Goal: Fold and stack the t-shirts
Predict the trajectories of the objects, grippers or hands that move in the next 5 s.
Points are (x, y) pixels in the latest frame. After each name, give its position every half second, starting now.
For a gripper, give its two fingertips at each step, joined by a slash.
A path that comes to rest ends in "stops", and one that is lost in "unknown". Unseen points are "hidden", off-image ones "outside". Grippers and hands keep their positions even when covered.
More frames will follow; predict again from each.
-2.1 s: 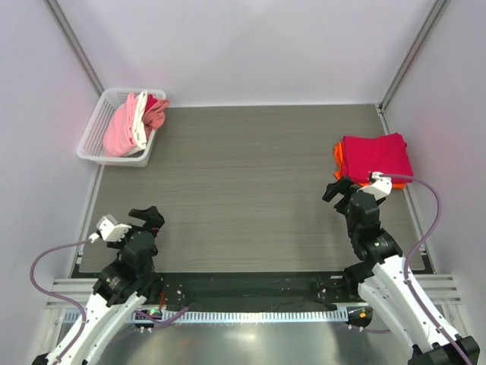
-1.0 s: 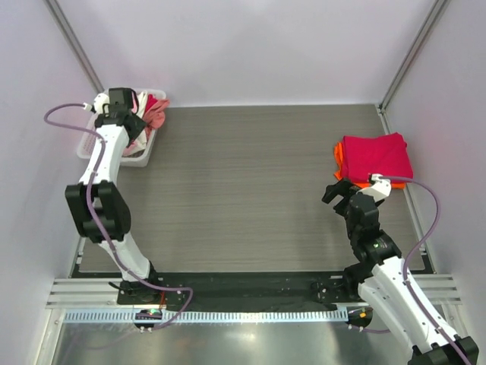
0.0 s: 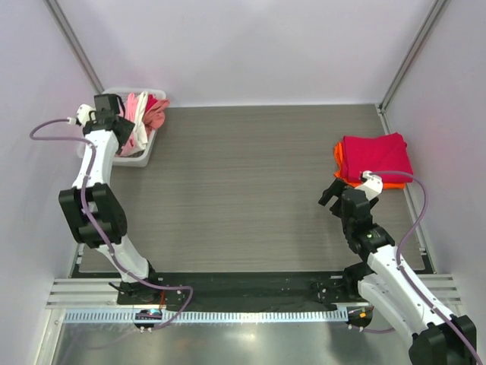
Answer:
pink t-shirt: (121, 128) (121, 128) (130, 141) (195, 140) (259, 140) (238, 172) (238, 172) (241, 174) (252, 182) (248, 182) (232, 172)
robot's left gripper: (121, 146)/(128, 131) (129, 143)/(129, 143) (113, 128)/(113, 128) (222, 94)/(222, 94) (207, 195)/(229, 183) (197, 186)/(221, 177) (211, 181)/(231, 175) (216, 179)/(233, 174) (230, 185)/(230, 185) (222, 144)/(222, 144) (172, 127)/(172, 127)
robot's right gripper: (325, 192)/(348, 203) (326, 190)/(348, 202) (326, 190)/(348, 202) (326, 190)/(348, 201) (329, 187)/(351, 199) (298, 177)/(309, 181) (263, 187)/(273, 190) (274, 192)/(274, 192) (293, 209)/(293, 209) (305, 205)/(305, 205) (313, 190)/(313, 190)

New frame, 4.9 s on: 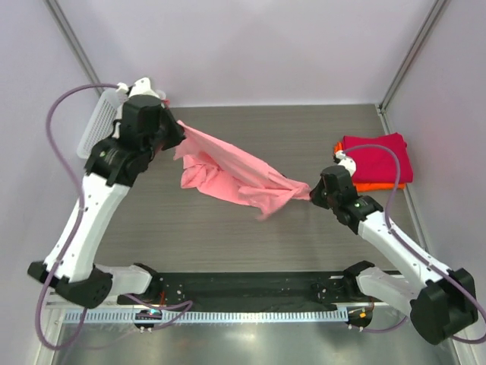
pink t-shirt: (235, 173) (217, 170) (302, 171) (270, 173) (216, 176) (191, 172) (177, 168) (203, 179) (229, 189) (246, 196) (246, 196)
robot's left gripper: (182, 127)/(182, 127) (124, 112)/(124, 112) (196, 129)/(196, 129) (129, 107)/(129, 107) (141, 48)/(141, 48) (38, 76)/(38, 76) (188, 28)/(188, 28) (267, 117)/(267, 117) (255, 100)/(275, 94) (214, 98)/(239, 89) (187, 172)/(211, 160)
robot's right gripper: (312, 193)/(312, 193) (313, 159)/(313, 159) (373, 87)/(373, 87) (305, 105)/(305, 105) (291, 160)/(291, 160) (253, 185)/(253, 185) (279, 194)/(279, 194) (316, 204)/(316, 204) (311, 182)/(331, 194) (318, 197)/(336, 207) (320, 231)/(334, 239)

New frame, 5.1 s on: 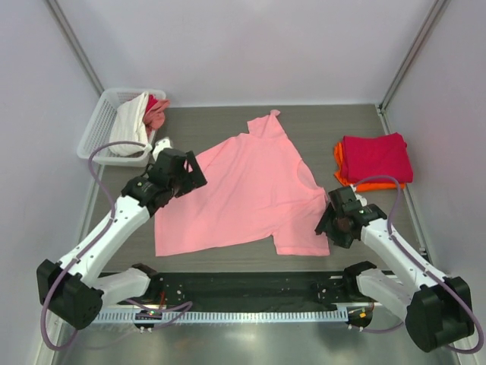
pink t-shirt: (246, 196) (246, 196) (249, 191) (253, 179) (255, 169) (253, 170) (253, 170) (253, 170) (254, 170) (251, 170) (248, 171)
robot's left gripper: (180, 188)/(204, 177) (163, 219)/(186, 206) (173, 215)/(195, 203) (187, 180)/(206, 169) (173, 202)/(194, 189) (165, 221)/(185, 204) (162, 226)/(179, 208) (165, 227)/(177, 213) (162, 222)/(170, 211) (169, 206)/(170, 205) (168, 211)/(168, 211)
robot's right gripper: (317, 233)/(333, 242) (306, 201)/(324, 209) (287, 185)/(303, 189) (291, 159)/(306, 165) (300, 172)/(318, 179) (310, 220)/(325, 227) (314, 232)/(314, 232) (320, 228)/(320, 228) (320, 228)/(320, 228) (320, 227)/(320, 227) (322, 207)/(322, 207)

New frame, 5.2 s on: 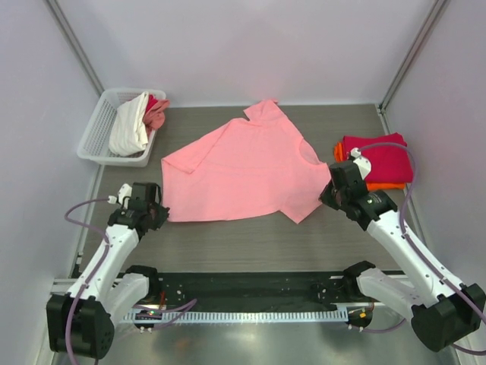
pink t-shirt: (247, 172) (244, 173) (242, 174) (239, 172) (243, 162) stops
robot's left gripper: (167, 215)/(167, 215) (168, 220)/(168, 220) (170, 233)/(170, 233) (171, 222)/(171, 222) (167, 209)/(167, 209) (167, 198)/(167, 198) (164, 195)/(164, 195) (161, 189)/(161, 189) (162, 187)/(162, 187) (156, 199)/(163, 180) (166, 222)/(174, 199)
robot's right gripper: (322, 195)/(322, 195) (327, 192)/(327, 192) (326, 198)/(326, 198) (315, 159)/(315, 159) (306, 133)/(306, 133) (304, 128)/(304, 128) (309, 127)/(309, 127) (305, 127)/(305, 127) (299, 122)/(306, 126) (304, 157)/(318, 167) (309, 175)/(317, 183)

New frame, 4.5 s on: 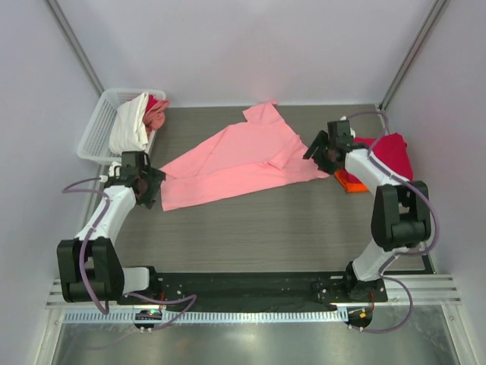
pink t-shirt: (241, 160) (241, 160) (247, 164) (251, 167) (251, 167) (249, 168) (237, 125) (249, 174) (250, 148) (242, 128) (247, 153)
robot's left gripper: (156, 199)/(163, 180) (166, 222)/(174, 199) (171, 221)/(173, 208) (172, 215)/(173, 205) (176, 202)/(176, 202) (174, 201)/(174, 201) (156, 131)/(156, 131) (157, 167)/(157, 167) (160, 139)/(160, 139) (147, 84)/(147, 84) (171, 178)/(171, 178)
robot's right gripper: (304, 157)/(318, 167) (309, 175)/(317, 183) (318, 182)/(318, 182) (317, 191)/(317, 191) (319, 189)/(319, 189) (319, 186)/(319, 186) (329, 99)/(329, 99) (343, 142)/(343, 142) (336, 117)/(336, 117) (348, 60)/(348, 60) (324, 166)/(324, 166)

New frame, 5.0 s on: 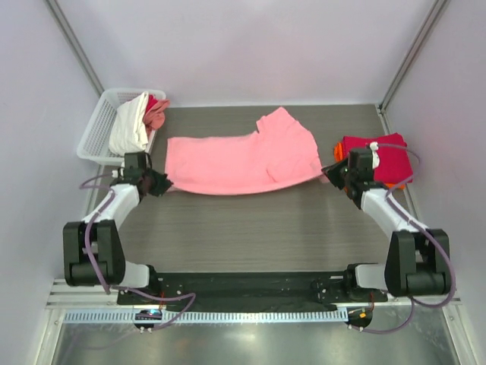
pink t-shirt: (249, 159) (251, 178) (251, 188) stops
robot's left gripper: (171, 182)/(171, 182) (169, 211)/(169, 211) (159, 230)/(170, 208) (155, 190)/(168, 169) (158, 162)/(171, 145) (160, 166)/(174, 150) (161, 166)/(176, 150) (168, 162)/(184, 149) (166, 159)/(179, 149) (165, 163)/(174, 157) (168, 161)/(170, 159)
robot's right gripper: (325, 170)/(325, 170) (334, 198)/(335, 199) (336, 195)/(346, 207) (320, 137)/(333, 147) (288, 115)/(301, 121) (280, 120)/(295, 124) (277, 121)/(284, 123) (289, 123)/(289, 123) (294, 122)/(294, 122) stops

